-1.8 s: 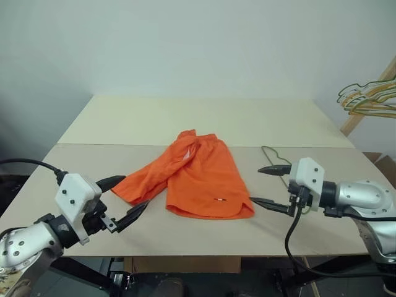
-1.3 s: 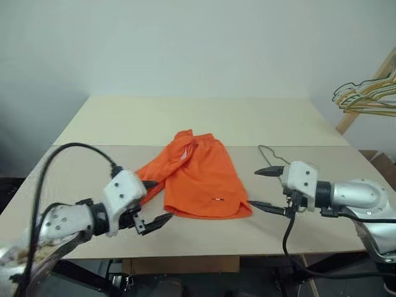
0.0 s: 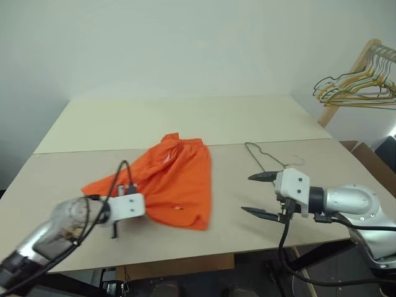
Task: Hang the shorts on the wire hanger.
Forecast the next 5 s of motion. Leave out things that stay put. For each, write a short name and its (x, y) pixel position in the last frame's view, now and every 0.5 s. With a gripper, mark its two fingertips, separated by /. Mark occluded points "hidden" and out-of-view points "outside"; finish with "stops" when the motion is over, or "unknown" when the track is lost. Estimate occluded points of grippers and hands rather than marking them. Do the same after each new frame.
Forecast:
orange shorts: (166, 183) (147, 190) (137, 196) (133, 197) (131, 197) (124, 198) (118, 204) (116, 207) (120, 200) (141, 193) (161, 183)
olive green wire hanger: (276, 171) (277, 171) (279, 171) (278, 171) (276, 171) (272, 171) (267, 170) (265, 170) (265, 170) (262, 169) (260, 168)
left gripper: (142, 199)/(143, 201) (130, 200)/(133, 215) (140, 204)/(145, 232) (152, 219)/(160, 240) (154, 233)/(157, 240) (140, 232)/(140, 234) (129, 238)/(131, 242) (126, 244)/(129, 248) (124, 229)/(126, 233) (122, 214)/(123, 217) (123, 180)/(124, 183)
right gripper: (248, 178)/(241, 207) (244, 180)/(237, 210) (239, 182)/(232, 212) (236, 182)/(230, 212) (235, 180)/(229, 210) (209, 196)/(207, 182) (184, 190)/(181, 168) (176, 183)/(175, 173) (183, 164)/(183, 162) (208, 171)/(207, 169) (225, 166)/(224, 163)

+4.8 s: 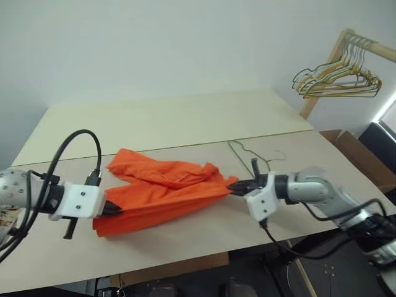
orange shorts: (160, 192) (162, 149) (166, 62) (178, 132) (179, 164) (180, 192) (183, 197) (182, 196) (182, 197) (184, 199) (181, 200)
olive green wire hanger: (259, 167) (261, 168) (260, 165) (248, 162) (253, 166) (257, 170) (259, 171) (257, 170) (257, 170) (263, 171) (248, 151)
left gripper: (121, 209)/(123, 212) (126, 151)/(126, 153) outside (137, 150)/(137, 153) (136, 198)/(136, 201) (133, 234)/(132, 245) (131, 210)/(127, 249) (153, 167)/(162, 200) (158, 174)/(166, 207) (157, 175)/(165, 209) (155, 148)/(166, 179)
right gripper: (228, 191)/(227, 187) (221, 114)/(220, 112) (219, 30)/(218, 28) (231, 139)/(230, 136) (239, 174)/(237, 171) (249, 210)/(246, 202) (268, 227)/(261, 205) (287, 176)/(275, 189) (279, 184)/(277, 187) (285, 184)/(287, 192) (279, 156)/(281, 159)

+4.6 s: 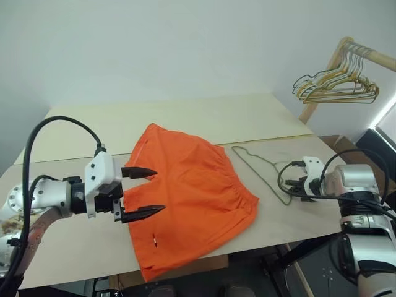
olive green wire hanger: (267, 171) (243, 146) (214, 126) (201, 126) (201, 129) (200, 145) (200, 155) (224, 159) (261, 165) (286, 177) (285, 194)
left gripper: (158, 173)/(166, 207) (155, 142)/(166, 172) (156, 123)/(168, 149) (169, 152)/(173, 168) (170, 159)/(172, 166) (164, 164)/(165, 167) (163, 167)/(163, 170) (163, 164)/(164, 175) (160, 159)/(164, 182) (161, 160)/(165, 191) (163, 167)/(167, 199)
right gripper: (285, 182)/(288, 189) (278, 150)/(279, 152) (264, 119)/(263, 117) (251, 115)/(252, 112) (249, 131)/(252, 118) (248, 138)/(250, 147) (241, 151)/(241, 169) (253, 174)/(252, 183) (279, 196)/(278, 201) (298, 218)/(296, 221) (304, 237)/(303, 239)

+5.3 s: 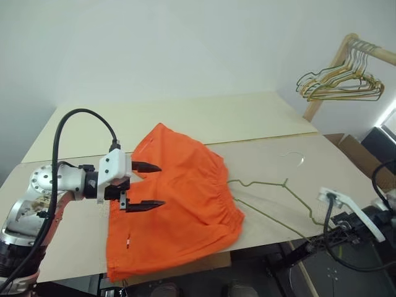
orange shorts: (170, 205) (175, 203) (177, 203) (177, 203) (176, 202) (176, 200) (185, 191) (199, 176) (188, 176) (175, 186) (171, 190)
olive green wire hanger: (279, 199) (274, 197) (286, 195) (289, 198) (279, 194) (263, 191) (256, 170) (257, 140) (232, 131) (216, 142) (211, 145)
left gripper: (161, 170)/(165, 202) (161, 171)/(163, 204) (162, 171)/(164, 205) (162, 171)/(164, 205) (162, 173)/(165, 207) (161, 173)/(164, 207) (161, 170)/(164, 205) (162, 168)/(164, 203) (159, 136)/(161, 173) (166, 119)/(159, 152) (165, 135)/(164, 157)
right gripper: (306, 246)/(305, 249) (296, 239)/(295, 242) (303, 236)/(302, 238) (307, 241)/(306, 243) (296, 237)/(295, 239) (279, 231)/(278, 233) (266, 207)/(265, 209) (263, 181)/(261, 183) (252, 161)/(251, 164) (245, 165)/(244, 167) (244, 165)/(243, 167)

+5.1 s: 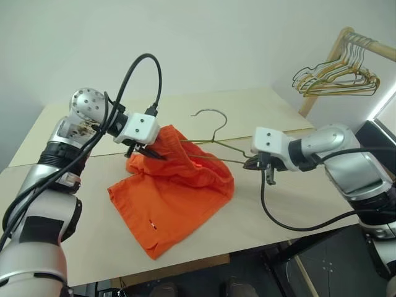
orange shorts: (171, 191) (170, 192) (169, 193) (170, 191) (169, 192) (169, 192) (170, 194) (178, 207) (183, 211) stops
olive green wire hanger: (210, 145) (206, 148) (204, 151) (210, 140) (208, 140) (207, 140) (202, 143) (183, 157) (173, 163) (170, 166) (169, 174)
left gripper: (165, 139)/(166, 158) (162, 150)/(164, 157) (160, 153)/(162, 157) (170, 149)/(172, 152) (167, 150)/(170, 152) (166, 149)/(169, 152) (162, 152)/(165, 155) (145, 167)/(148, 169) (135, 172)/(137, 175) (133, 176)/(135, 178) (130, 181)/(132, 183)
right gripper: (244, 165)/(243, 167) (269, 151)/(261, 164) (286, 144)/(271, 165) (245, 174)/(230, 190) (223, 186)/(222, 189) (225, 186)/(224, 189) (225, 187)/(224, 190) (240, 186)/(238, 188) (247, 184)/(245, 186) (248, 187)/(247, 189) (251, 186)/(249, 189)

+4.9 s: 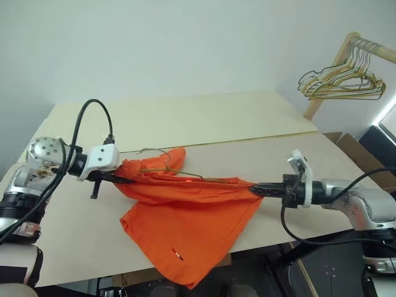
orange shorts: (186, 213) (176, 214) (181, 212) (191, 210) (198, 210) (227, 204) (277, 190) (331, 174) (368, 172) (378, 180) (377, 188)
olive green wire hanger: (170, 173) (166, 178) (176, 172) (187, 166) (204, 157) (262, 151) hidden hidden hidden hidden hidden
left gripper: (132, 179)/(134, 182) (127, 182)/(128, 185) (137, 175)/(139, 177) (147, 169)/(149, 171) (156, 144)/(160, 168) (167, 101)/(176, 131) (185, 93)/(198, 123) (194, 91)/(207, 120) (194, 95)/(209, 124) (189, 96)/(204, 125) (185, 98)/(202, 125)
right gripper: (250, 187)/(249, 189) (251, 177)/(248, 184) (238, 157)/(231, 175) (218, 179)/(217, 186) (231, 186)/(230, 189) (268, 193)/(266, 195) (318, 182)/(317, 186) (369, 168)/(370, 175) outside outside outside

